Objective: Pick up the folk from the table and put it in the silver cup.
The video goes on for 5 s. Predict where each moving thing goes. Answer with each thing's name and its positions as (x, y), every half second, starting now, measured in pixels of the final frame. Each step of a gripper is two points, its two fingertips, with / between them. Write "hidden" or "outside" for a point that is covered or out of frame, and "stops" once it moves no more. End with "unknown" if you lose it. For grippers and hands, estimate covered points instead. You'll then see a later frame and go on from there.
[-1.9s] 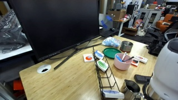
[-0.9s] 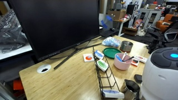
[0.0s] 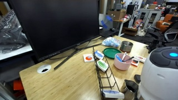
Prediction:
fork with white and blue handle: hidden hidden hidden (143, 96) (141, 94) (140, 93) (140, 92) (134, 88) (126, 88) (126, 89) (130, 87)
gripper: outside outside outside outside outside/(134, 99) outside outside (133, 98)/(126, 93) (124, 99)/(118, 95) outside/(119, 97) (133, 94)/(125, 90)

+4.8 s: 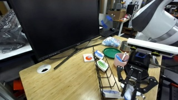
fork with white and blue handle: (130, 89) (132, 83) (131, 83) (131, 83) (131, 83) (129, 84) (129, 86) stops
gripper: outside/(123, 96) (134, 86)/(126, 82) (131, 83)/(124, 79) (129, 82)/(123, 78) (128, 80)/(122, 77) (125, 82)/(120, 78) (125, 84)/(120, 81) (126, 85)/(120, 82) (126, 82)/(121, 79) stops

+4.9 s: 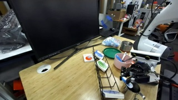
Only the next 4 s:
gripper: (126, 82)/(121, 79) (127, 82)/(120, 78) (133, 84)/(117, 75) (135, 83)/(117, 73) (137, 93)/(119, 81) (138, 92)/(120, 79) (137, 85)/(120, 72) (135, 78)/(121, 68) (136, 79)/(122, 69)

